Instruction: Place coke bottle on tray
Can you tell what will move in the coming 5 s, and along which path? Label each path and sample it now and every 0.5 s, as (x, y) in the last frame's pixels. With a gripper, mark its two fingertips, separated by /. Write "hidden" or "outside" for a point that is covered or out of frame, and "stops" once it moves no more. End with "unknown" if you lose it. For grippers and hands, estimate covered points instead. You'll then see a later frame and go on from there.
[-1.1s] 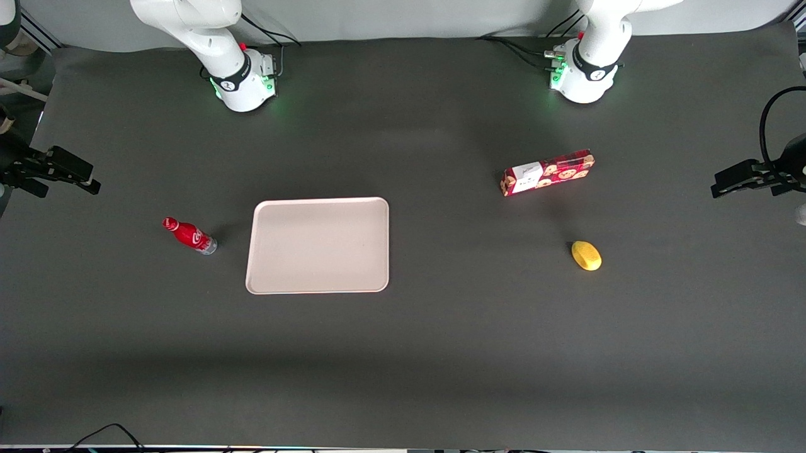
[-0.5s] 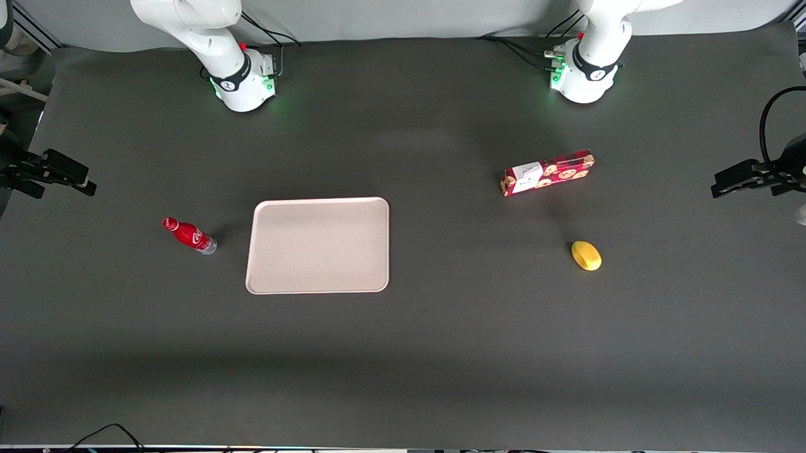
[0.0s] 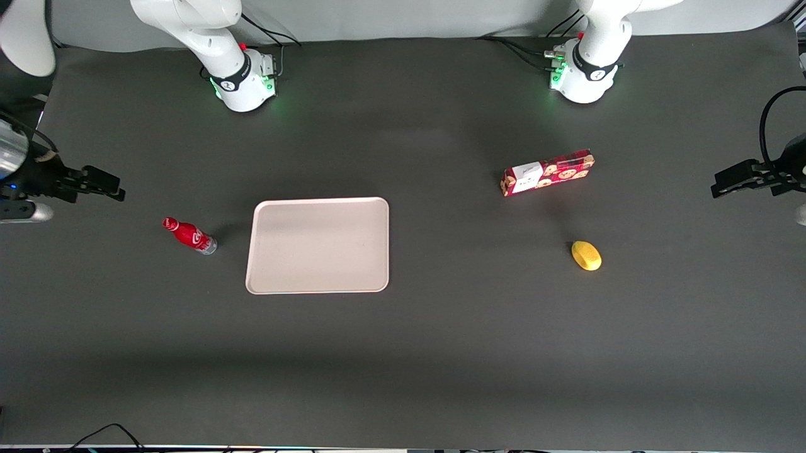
red coke bottle: (191, 237) (191, 237) (191, 237) (191, 237) (191, 237) (191, 237) (189, 237) (175, 234) (163, 227) (203, 228) (248, 240)
gripper: (78, 198)/(122, 196) (117, 205)/(155, 205) (137, 211)/(172, 211) (148, 221)/(182, 221) (152, 223)/(185, 224) (161, 224)/(184, 225) (168, 225)/(179, 225) (156, 226)/(168, 226) (118, 211)/(132, 211) (177, 213)/(191, 213) (235, 229)/(247, 229)

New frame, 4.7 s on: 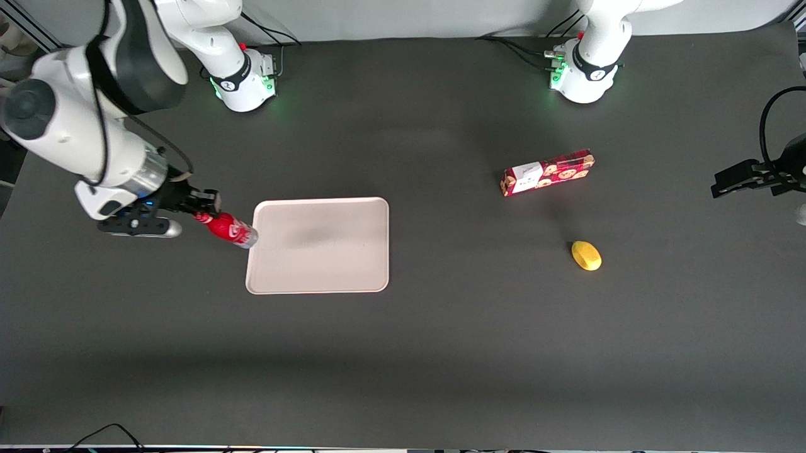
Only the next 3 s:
red coke bottle: (229, 229) (260, 247) stops
gripper: (207, 215)/(221, 215) (240, 236)/(252, 237) (244, 238)/(256, 239) (235, 239)/(264, 240) (221, 240)/(257, 242) (162, 217)/(204, 218) (106, 185)/(153, 187)

